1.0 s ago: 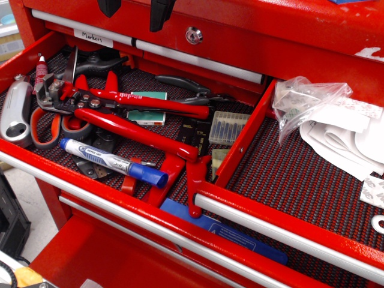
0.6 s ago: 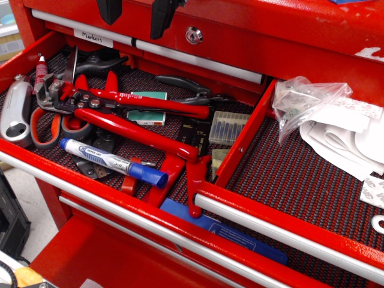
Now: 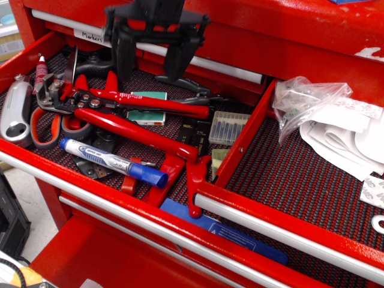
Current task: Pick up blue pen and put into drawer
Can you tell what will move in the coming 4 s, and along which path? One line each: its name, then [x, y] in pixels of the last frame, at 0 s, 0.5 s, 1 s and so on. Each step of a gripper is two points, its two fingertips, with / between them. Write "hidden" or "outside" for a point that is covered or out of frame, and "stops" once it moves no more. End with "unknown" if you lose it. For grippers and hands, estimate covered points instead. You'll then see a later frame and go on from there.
blue marker pen: [114, 162] [114, 162] [114, 162] [115, 161] [110, 156] [189, 122] [268, 89] [292, 132] [306, 157]
black robot gripper: [124, 83]/[171, 82] [103, 141]/[140, 120] [94, 177]/[127, 148] [101, 181]/[123, 159] [103, 172]/[117, 157] [178, 139]/[193, 124] [254, 106]/[268, 92] [254, 110]/[279, 91] [254, 112]/[285, 91]

